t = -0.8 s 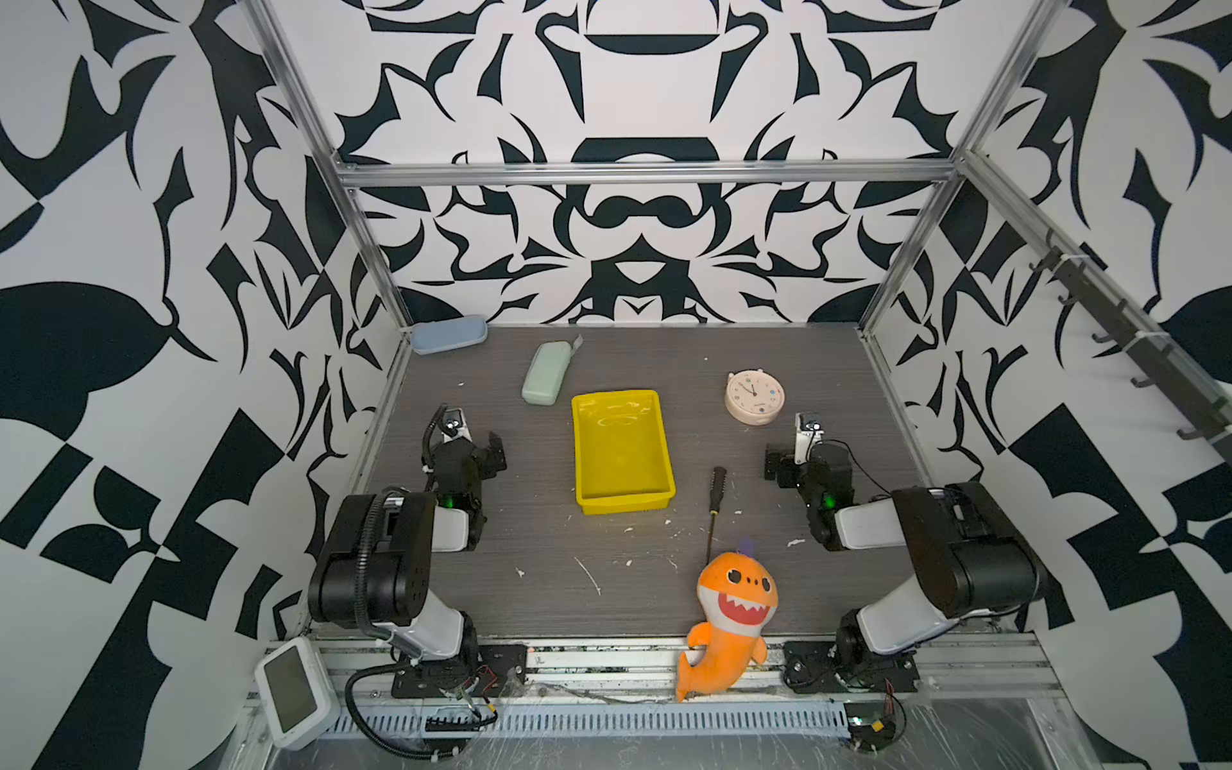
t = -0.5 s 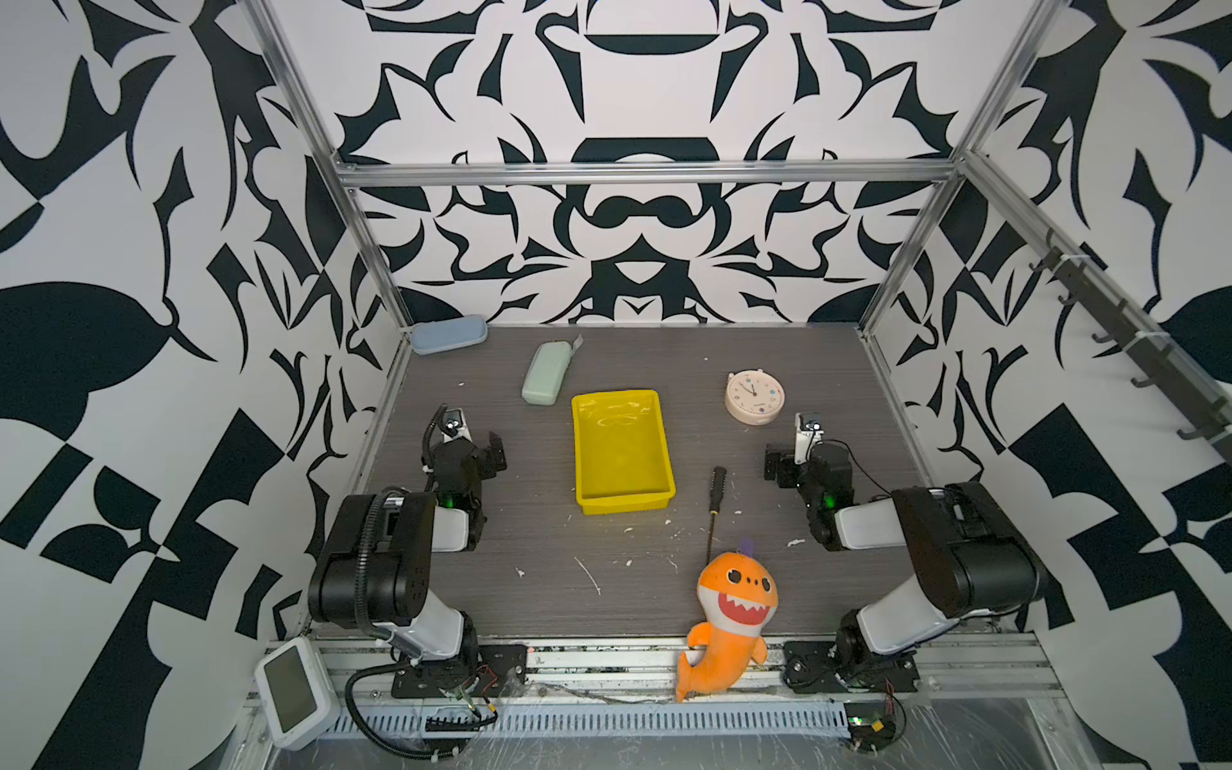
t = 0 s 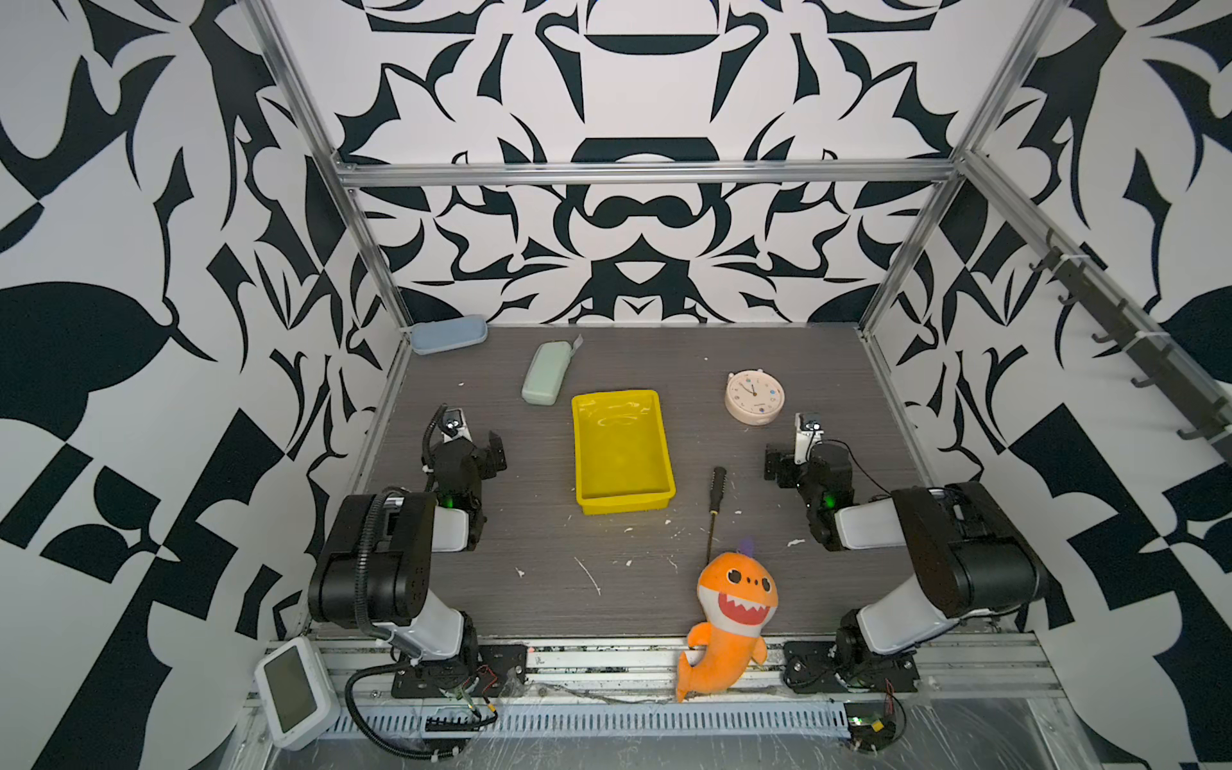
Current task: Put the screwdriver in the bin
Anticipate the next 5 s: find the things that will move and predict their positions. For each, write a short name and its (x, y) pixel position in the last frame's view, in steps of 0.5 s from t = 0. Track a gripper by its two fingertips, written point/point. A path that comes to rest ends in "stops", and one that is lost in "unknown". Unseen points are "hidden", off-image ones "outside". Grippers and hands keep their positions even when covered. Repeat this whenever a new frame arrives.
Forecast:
black-handled screwdriver: (714, 506) (714, 506) (714, 506) (714, 506) (714, 506) (714, 506) (714, 506) (715, 505) (716, 504) (728, 466) (658, 414)
left gripper: (491, 433)/(499, 437) (491, 433)/(499, 437) (492, 433)/(500, 438) (479, 409)/(489, 411) (468, 398)/(483, 398) (467, 430)/(482, 435) (486, 458)/(500, 469) stops
right gripper: (768, 450)/(776, 452) (768, 450)/(776, 452) (778, 424)/(785, 424) (789, 393)/(795, 388) (781, 409)/(799, 389) (788, 419)/(809, 398) (726, 460)/(737, 438) (712, 478)/(726, 467) (706, 493)/(726, 493) (720, 453)/(736, 453) (651, 410)/(666, 410)

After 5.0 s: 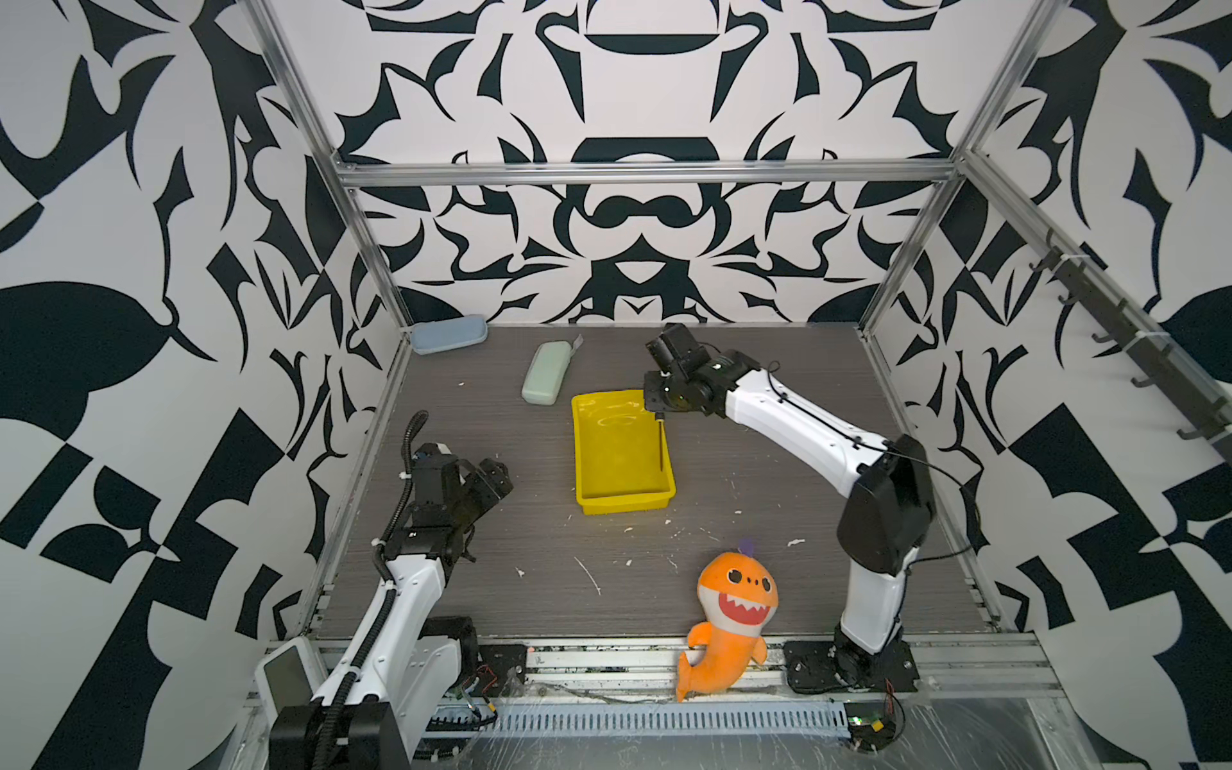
black-handled screwdriver: (658, 414) (612, 441) (609, 442) (603, 444) (589, 451) stops
right gripper: (651, 410)/(666, 410) (604, 431)/(620, 431) (601, 432)/(617, 432) (596, 433)/(611, 433) (591, 404)/(613, 408) (684, 322)/(697, 296) (744, 385)/(752, 375) (769, 430)/(776, 427) (768, 451)/(775, 448) stops

